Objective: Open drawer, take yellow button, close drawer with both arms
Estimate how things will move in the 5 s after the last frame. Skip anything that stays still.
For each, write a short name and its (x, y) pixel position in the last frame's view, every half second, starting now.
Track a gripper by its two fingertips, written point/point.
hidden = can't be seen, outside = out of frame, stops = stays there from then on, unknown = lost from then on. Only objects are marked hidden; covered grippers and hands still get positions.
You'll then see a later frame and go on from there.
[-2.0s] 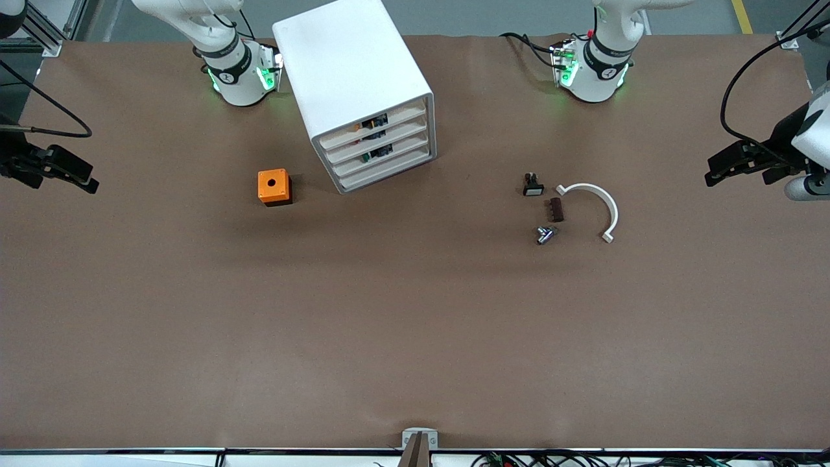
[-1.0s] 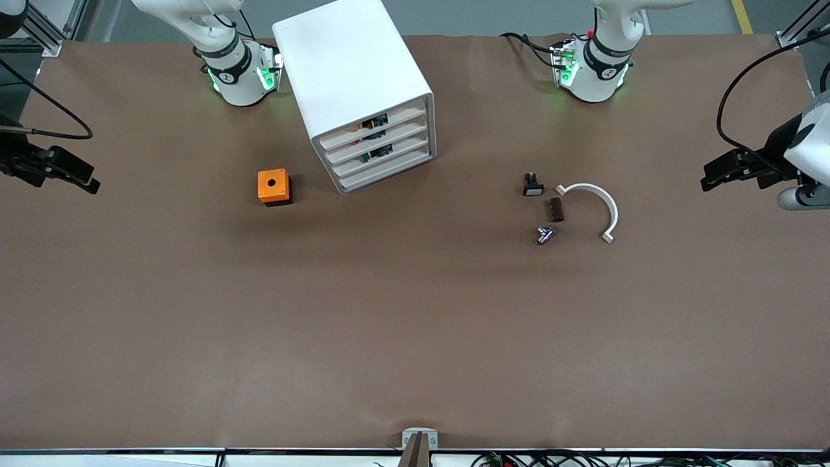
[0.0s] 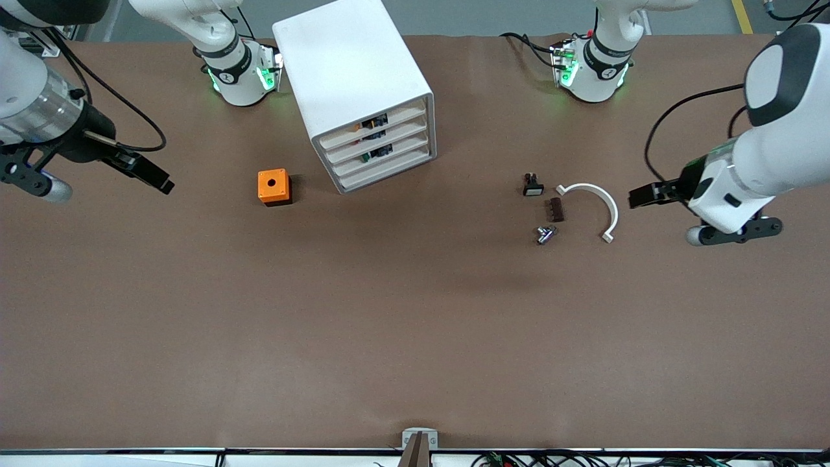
white top drawer: (359, 88) (359, 88) (359, 88) (359, 88) (359, 88) (359, 88) (359, 88) (359, 88) (359, 88) (363, 98) (371, 116)
yellow button with dark body: (371, 123) (371, 123) (371, 123) (371, 123) (371, 123) (371, 123) (371, 123) (371, 123) (371, 123) (375, 131) (384, 146)
robot's left gripper: (634, 203)/(679, 197) (577, 218)/(603, 185) (517, 217)/(530, 175) (463, 196)/(469, 158) (440, 176)/(443, 147) (425, 154)/(428, 132) (409, 132)/(411, 113) (404, 116)/(405, 104) (403, 107)/(403, 102) (403, 107)/(404, 104) (415, 130)/(415, 125)
robot's right gripper: (128, 169)/(168, 189) (163, 162)/(199, 186) (201, 152)/(234, 180) (228, 147)/(258, 178) (242, 145)/(269, 178) (239, 147)/(266, 181) (230, 151)/(257, 184) (231, 150)/(257, 184) (237, 147)/(264, 181) (258, 140)/(283, 175) (276, 139)/(299, 175)

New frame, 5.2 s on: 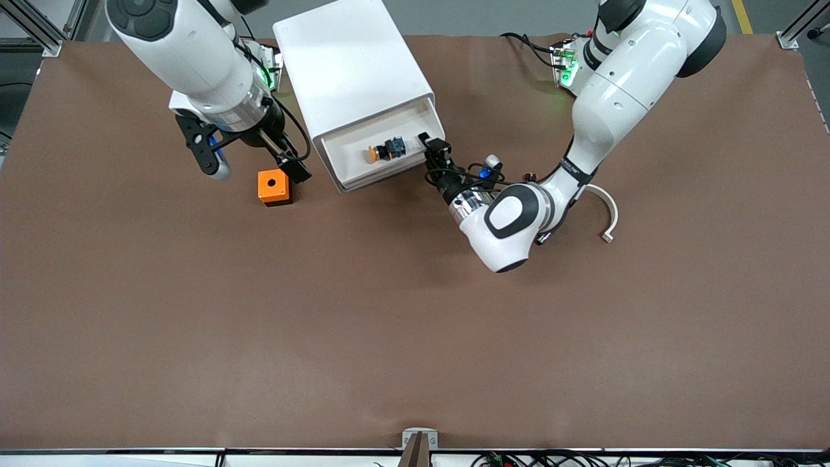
yellow button with dark body: (386, 150) (389, 156) (392, 162) (392, 162) (392, 162) (395, 162) (367, 173) (327, 188) (260, 212) (188, 245) (168, 268)
robot's left gripper: (420, 139)/(420, 134) (425, 147)/(425, 141) (427, 168)/(432, 148) (426, 187)/(444, 156) (438, 214)/(463, 183) (463, 231)/(494, 205) (479, 247)/(513, 225) (461, 243)/(498, 226) (441, 228)/(479, 212) (417, 206)/(453, 192) (395, 182)/(431, 168)
robot's right gripper: (283, 139)/(306, 176) (319, 148)/(339, 184) (352, 157)/(370, 191) (372, 151)/(390, 183) (378, 150)/(396, 180) (385, 160)/(393, 172) (378, 165)/(386, 175) (324, 184)/(334, 194) (247, 215)/(259, 222) (177, 250)/(191, 255) (156, 276)/(169, 278)

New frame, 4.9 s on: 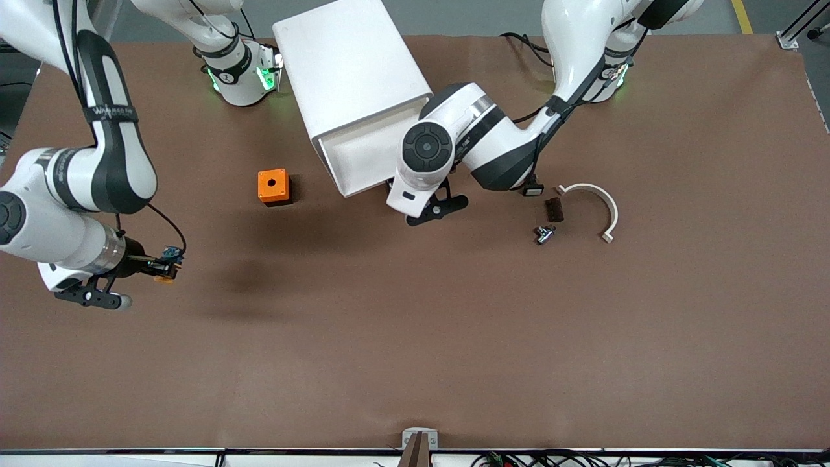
white top drawer: (379, 132) (373, 121) (367, 107) (362, 95) (359, 88) stops
yellow button with dark body: (169, 265) (165, 276) (177, 282) (184, 282) stops
robot's left gripper: (400, 188)/(436, 175) (388, 172)/(422, 157) (379, 157)/(413, 142) (371, 148)/(405, 132) (366, 141)/(399, 125) (366, 141)/(399, 125) (374, 163)/(407, 145) (437, 198)/(474, 179) (534, 176)/(579, 164) (610, 170)/(657, 162) (680, 146)/(730, 144)
robot's right gripper: (159, 271)/(172, 274) (154, 285)/(167, 286) (169, 287)/(181, 288) (173, 287)/(187, 288) (156, 289)/(190, 292) (121, 278)/(160, 280) (90, 256)/(133, 258) (62, 218)/(109, 220) (33, 203)/(84, 206) (39, 204)/(89, 208) (34, 193)/(85, 197)

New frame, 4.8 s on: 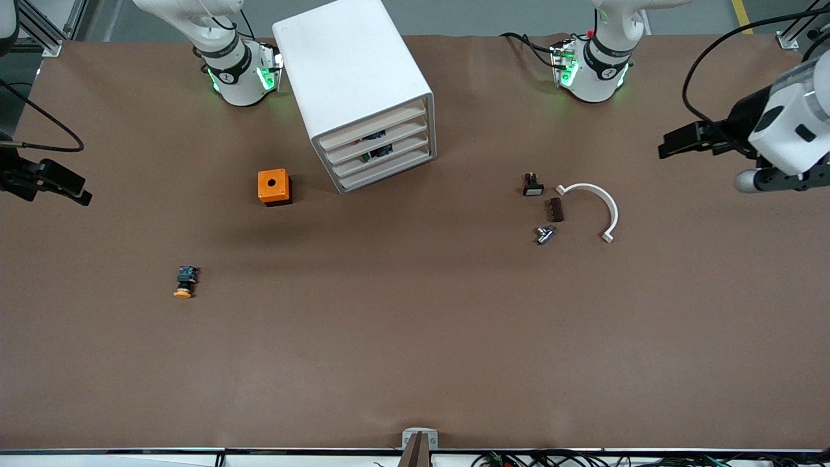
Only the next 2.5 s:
robot's left gripper: (660, 154)/(709, 150) (684, 145)/(734, 143) (691, 169)/(740, 165) (715, 172)/(768, 170) stops

